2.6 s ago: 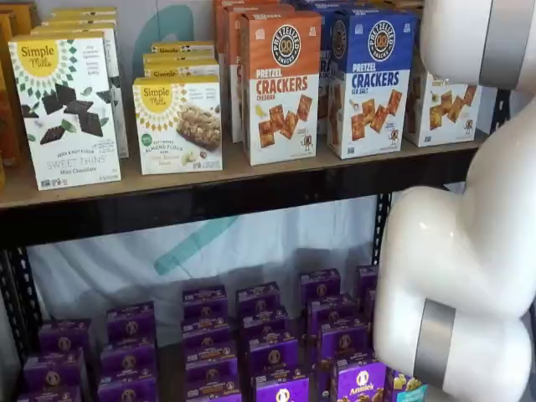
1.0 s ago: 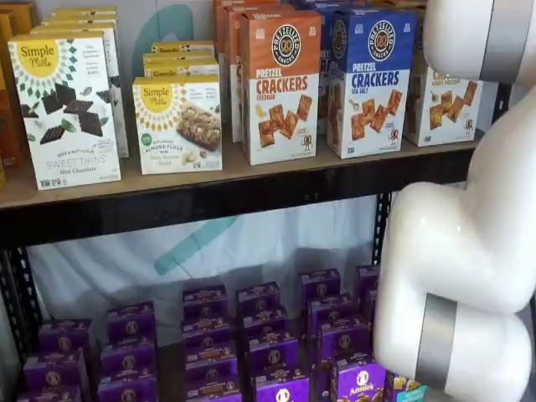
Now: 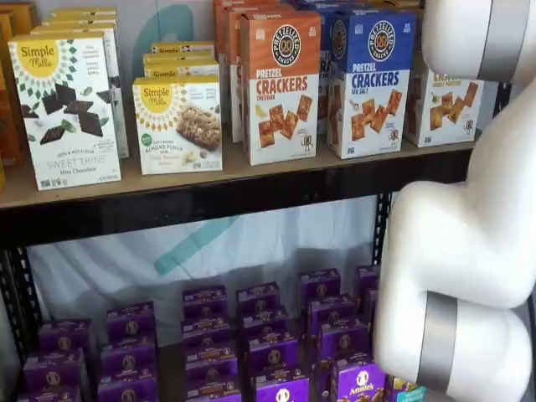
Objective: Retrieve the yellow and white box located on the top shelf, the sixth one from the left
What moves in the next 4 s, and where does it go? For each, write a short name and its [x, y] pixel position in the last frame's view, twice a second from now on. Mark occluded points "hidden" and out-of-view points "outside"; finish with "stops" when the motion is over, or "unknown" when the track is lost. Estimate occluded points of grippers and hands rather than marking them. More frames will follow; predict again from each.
yellow and white pretzel crackers box: [446, 77] [446, 78] [447, 78] [447, 78] [447, 78] [448, 79] [450, 79] [458, 81] [469, 87]

